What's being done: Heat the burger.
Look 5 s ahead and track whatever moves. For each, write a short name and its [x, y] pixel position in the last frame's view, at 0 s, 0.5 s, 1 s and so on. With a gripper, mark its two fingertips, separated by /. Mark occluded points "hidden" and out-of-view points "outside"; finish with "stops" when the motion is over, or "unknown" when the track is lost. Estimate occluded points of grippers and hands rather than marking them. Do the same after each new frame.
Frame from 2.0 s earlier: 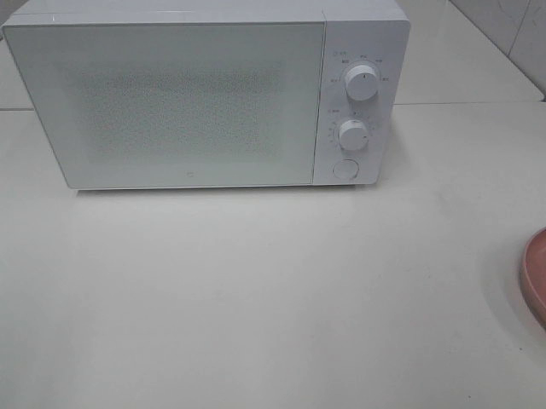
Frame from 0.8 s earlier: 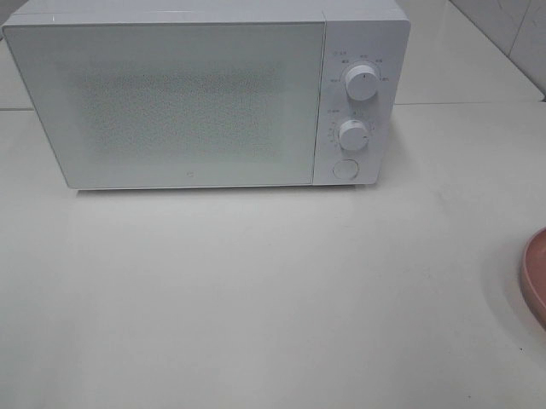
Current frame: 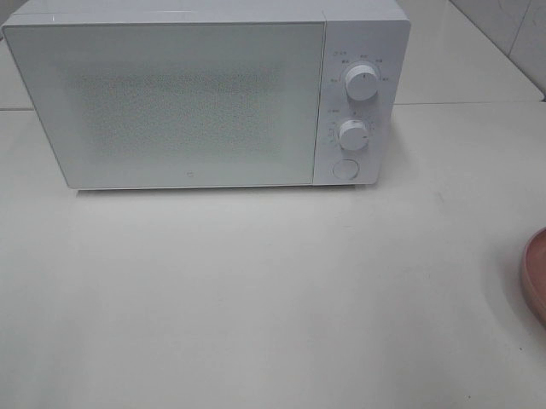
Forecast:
black robot gripper: outside [486, 141]/[486, 148] [470, 150]/[471, 156] [443, 165]/[447, 168] [417, 179]/[422, 180] [387, 181]/[393, 181] [360, 183]/[366, 183] [347, 185]/[352, 184] [366, 187]/[364, 181] [360, 203]/[360, 197] [362, 197]/[362, 191]

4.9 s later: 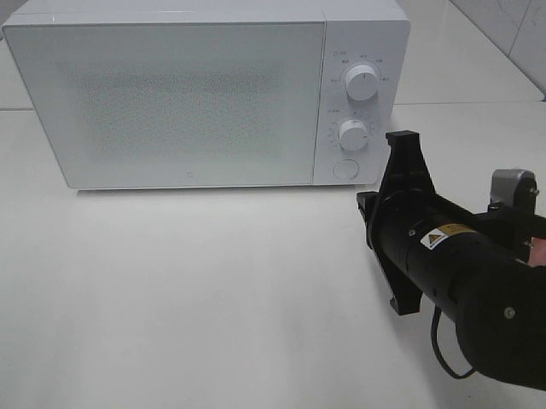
white microwave door: [177, 106] [177, 106] [177, 106] [177, 106] [177, 106] [177, 106] [177, 106] [177, 106] [177, 106] [177, 106] [156, 126]
black robot gripper: [360, 200]/[360, 194] [368, 183]/[368, 177] [344, 190]/[344, 185] [344, 183]/[344, 178] [345, 176]/[345, 170] [341, 175]/[341, 170] stops

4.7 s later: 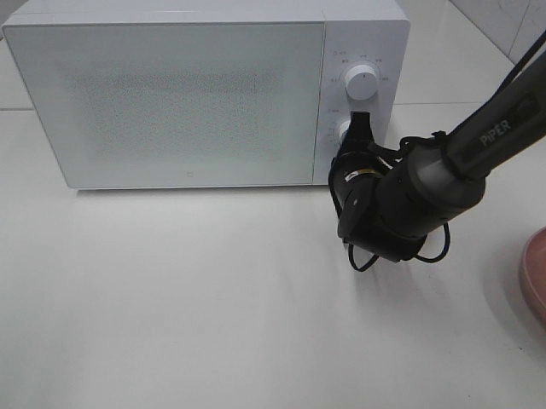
white microwave door: [177, 106] [141, 140] [106, 175] [77, 200] [56, 209] stops
black robot gripper: [342, 171]/[342, 166] [341, 171]/[341, 166] [340, 171]/[340, 166] [340, 171]/[340, 166] [340, 171]/[340, 166] [342, 175]/[341, 170] [341, 193]/[344, 197] [350, 238]/[360, 239] [376, 288]/[398, 285] [411, 327]/[444, 318] [481, 316]/[516, 302]

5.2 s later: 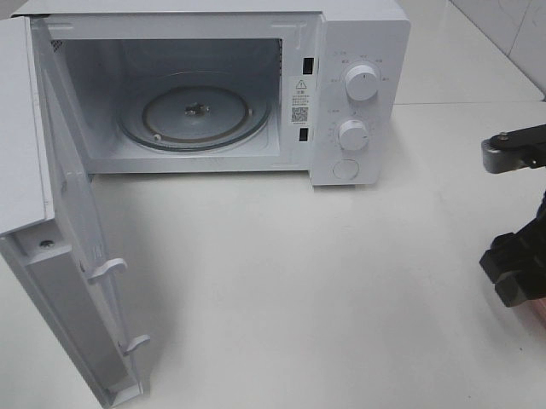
black robot gripper: [509, 303]/[544, 288] [512, 300]/[544, 282] [512, 300]/[544, 281] [501, 315]/[542, 292] [499, 315]/[537, 293] [508, 308]/[533, 292] [522, 305]/[532, 294] [536, 304]/[541, 292] [544, 300]/[544, 289] stops

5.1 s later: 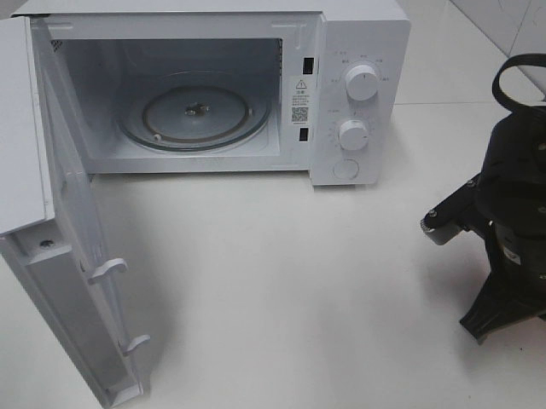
pink plate: hidden [544, 249] [544, 248] [537, 244] [492, 240] [447, 235] [404, 232] [357, 233] [318, 244] [318, 227] [314, 212]
burger: hidden hidden hidden [536, 205] [483, 197] [431, 189] [382, 184] [330, 190] [285, 204] [287, 187] [285, 172]
black robot gripper: [544, 303]/[544, 292] [544, 310]/[544, 298] [543, 310]/[544, 298] [524, 303]/[528, 290] [493, 295]/[495, 282] [461, 288]/[462, 274] [431, 282]/[431, 268] [398, 285]/[396, 271] [369, 291]/[367, 277] [372, 267]/[371, 254] [372, 246]/[370, 234]

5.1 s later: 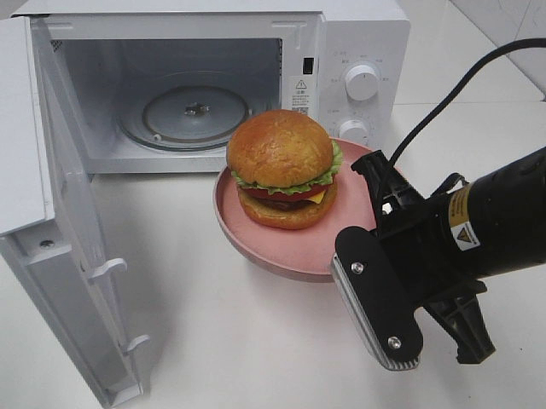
pink plate: [312, 209] [295, 218] [272, 195] [251, 183] [229, 171] [214, 157] [205, 146] [197, 135] [195, 120] [190, 108] [190, 101]
burger: [283, 169] [264, 181] [247, 157] [228, 144] [209, 132] [199, 117] [193, 105] [182, 101] [178, 82] [171, 71] [171, 64]
black robot gripper: [371, 242]/[369, 230] [348, 247]/[346, 235] [319, 222]/[317, 210] [295, 210]/[293, 198] [271, 198]/[270, 187] [252, 181]/[250, 171] [236, 168]/[235, 158] [224, 157]/[224, 147] [209, 142]/[208, 133] [200, 130]/[200, 122] [198, 122]/[197, 113]

